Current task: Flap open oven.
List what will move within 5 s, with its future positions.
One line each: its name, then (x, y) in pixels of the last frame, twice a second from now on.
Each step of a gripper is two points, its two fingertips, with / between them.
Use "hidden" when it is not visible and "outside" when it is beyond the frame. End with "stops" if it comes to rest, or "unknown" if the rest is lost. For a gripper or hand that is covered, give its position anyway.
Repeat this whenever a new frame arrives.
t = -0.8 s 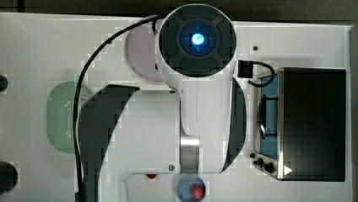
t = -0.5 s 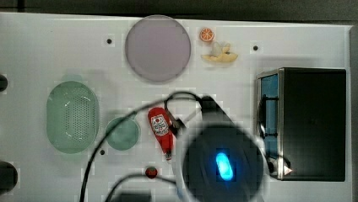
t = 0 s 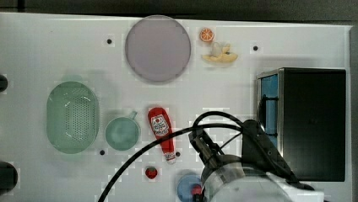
blue oven door with black handle: (268, 116) (268, 116) (268, 116) (268, 116) (268, 116) (268, 116) (268, 116) (268, 116) (265, 116) (255, 116) (243, 115)
gripper: (226, 173)/(203, 140) (214, 155)/(206, 143) (231, 150)/(221, 141) (262, 133)/(252, 129) (281, 128)/(271, 125) (279, 125)/(270, 123) (279, 121)/(270, 120) (279, 121)/(269, 120) (272, 117)/(263, 117) (251, 114)/(243, 115) (229, 116)/(222, 117)

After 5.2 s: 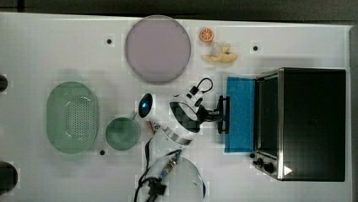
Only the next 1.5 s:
gripper: (222, 118)/(216, 119) (218, 121)/(212, 122) (216, 121)/(209, 119) (192, 105)/(185, 99)

